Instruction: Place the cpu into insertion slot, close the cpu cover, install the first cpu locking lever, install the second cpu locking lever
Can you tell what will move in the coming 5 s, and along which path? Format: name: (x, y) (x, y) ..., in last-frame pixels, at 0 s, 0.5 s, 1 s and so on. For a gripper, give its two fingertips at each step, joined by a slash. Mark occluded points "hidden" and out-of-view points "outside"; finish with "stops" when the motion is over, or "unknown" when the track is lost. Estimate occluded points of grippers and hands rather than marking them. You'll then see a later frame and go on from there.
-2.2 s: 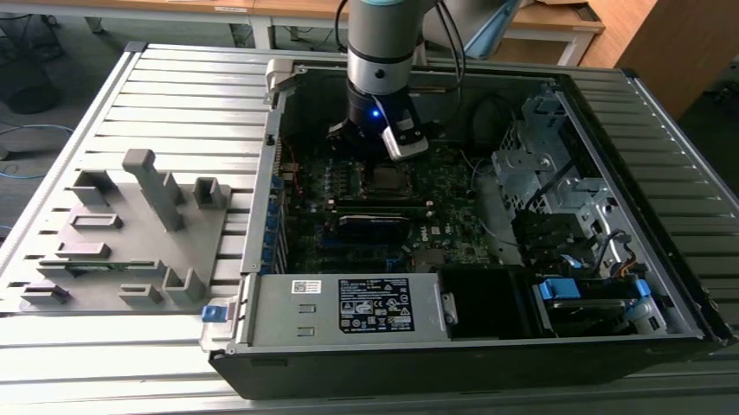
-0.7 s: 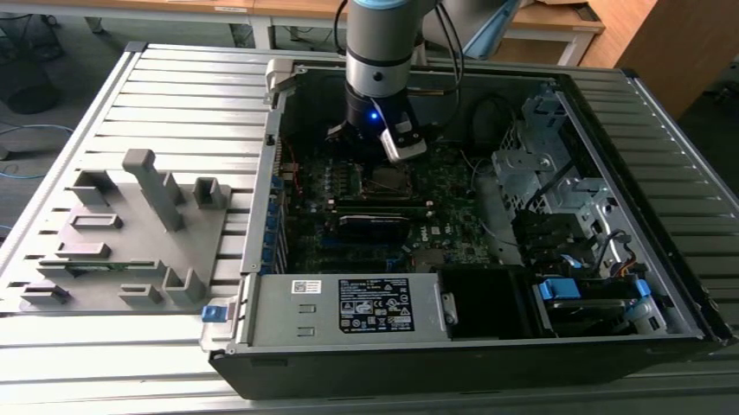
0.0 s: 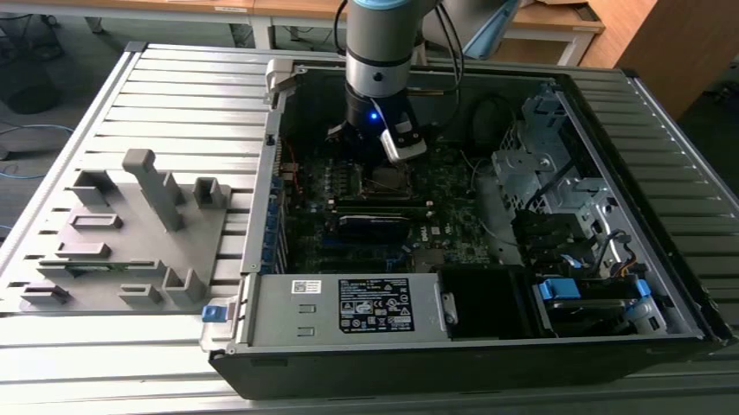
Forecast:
gripper: (371, 179)/(371, 179) (372, 177)/(371, 177) (372, 173)/(371, 173) (372, 171)/(372, 171) (372, 171)/(372, 171) (376, 171)/(376, 171) (383, 170)/(383, 170) (389, 170)/(389, 170) stops

